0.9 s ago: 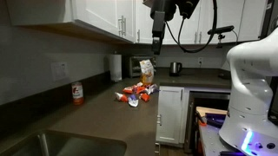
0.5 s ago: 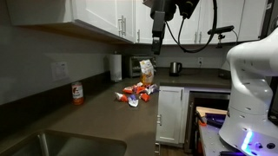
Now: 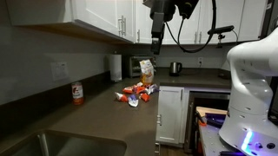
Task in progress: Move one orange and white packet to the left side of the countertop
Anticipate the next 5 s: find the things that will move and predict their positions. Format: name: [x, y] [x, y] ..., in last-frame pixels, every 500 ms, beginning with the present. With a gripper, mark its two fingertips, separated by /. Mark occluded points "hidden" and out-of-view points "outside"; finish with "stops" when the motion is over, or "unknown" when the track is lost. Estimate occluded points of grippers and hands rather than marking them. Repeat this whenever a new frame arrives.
orange and white packet: [145, 97] [145, 97] [145, 97] [145, 97] [145, 97] [145, 97] [145, 97] [145, 97] [145, 97] [144, 95] [137, 89]
gripper: [156, 55]/[154, 53] [151, 58]/[146, 59] [150, 68]/[142, 71] [153, 72]/[144, 75] [154, 77]/[145, 81] [154, 86]/[143, 90] [152, 90]/[141, 94] [148, 93]/[140, 97] [148, 95]/[142, 97] [144, 94]/[143, 95] [141, 88]/[140, 88]

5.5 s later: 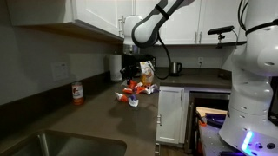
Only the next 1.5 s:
orange and white packet: [130, 84] [126, 90] [121, 97] [118, 103]
gripper: [130, 84]/[129, 84] [120, 90]/[119, 90] [122, 93]/[118, 95] [127, 87]/[118, 91]

